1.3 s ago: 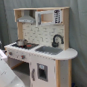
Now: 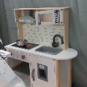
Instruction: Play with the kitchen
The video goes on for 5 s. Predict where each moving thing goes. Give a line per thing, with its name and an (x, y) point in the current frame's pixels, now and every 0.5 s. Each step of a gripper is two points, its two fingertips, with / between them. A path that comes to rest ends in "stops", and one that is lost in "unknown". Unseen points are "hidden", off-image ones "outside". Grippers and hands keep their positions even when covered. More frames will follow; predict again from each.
gripper: (6, 50)/(11, 51) (9, 51)/(14, 52) (11, 52)/(17, 53) (13, 54)/(19, 55) (18, 56)/(24, 57) (20, 57)/(26, 58) (20, 56)/(26, 57) (21, 56)/(24, 57) (23, 57)/(23, 57) stops

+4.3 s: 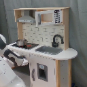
gripper: (23, 57)/(23, 57) (23, 57)/(23, 57) (23, 57)/(23, 57) (23, 57)/(23, 57) (23, 57)/(23, 57) (23, 57)/(23, 57) (23, 57)/(23, 57) (22, 55)/(23, 59) (18, 55)/(21, 62) (20, 55)/(24, 62) (18, 56)/(23, 62)

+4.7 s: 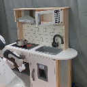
gripper: (21, 56)/(25, 62) (16, 56)/(21, 61) (13, 54)/(19, 58) (11, 49)/(18, 53) (11, 44)/(18, 48) (11, 40)/(19, 44) (12, 37)/(19, 42) (12, 35)/(19, 41) (13, 33)/(19, 39) (13, 31)/(20, 37) (14, 29)/(20, 36)

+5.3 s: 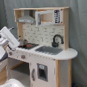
gripper: (14, 28)/(20, 36) (15, 27)/(20, 35) (15, 27)/(20, 35) (16, 26)/(21, 35) (17, 24)/(22, 34) (20, 21)/(24, 32) (21, 20)/(25, 31) (25, 25)/(25, 25) (29, 23)/(29, 23) (34, 22)/(34, 22) (37, 21)/(37, 21)

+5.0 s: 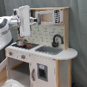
gripper: (37, 21)/(37, 21) (41, 20)/(41, 20) (44, 20)/(44, 20) (46, 19)/(46, 19) (49, 20)/(49, 20) (52, 21)/(52, 21) (54, 22)/(54, 22) (55, 21)/(55, 21) (55, 19)/(55, 19) (50, 19)/(50, 19) (45, 20)/(45, 20)

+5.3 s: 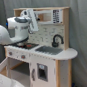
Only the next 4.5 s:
white toy microwave door: (47, 17) (47, 17) (47, 17) (47, 17) (47, 17) (47, 17) (48, 17) (48, 16) (49, 16) (49, 16)
gripper: (40, 20)/(40, 20) (34, 19)/(34, 19) (33, 18)/(33, 18) (33, 16)/(33, 16) (34, 15)/(34, 15) (39, 18)/(39, 18) (41, 19)/(41, 19) (41, 18)/(41, 18) (41, 17)/(41, 17) (41, 16)/(41, 16)

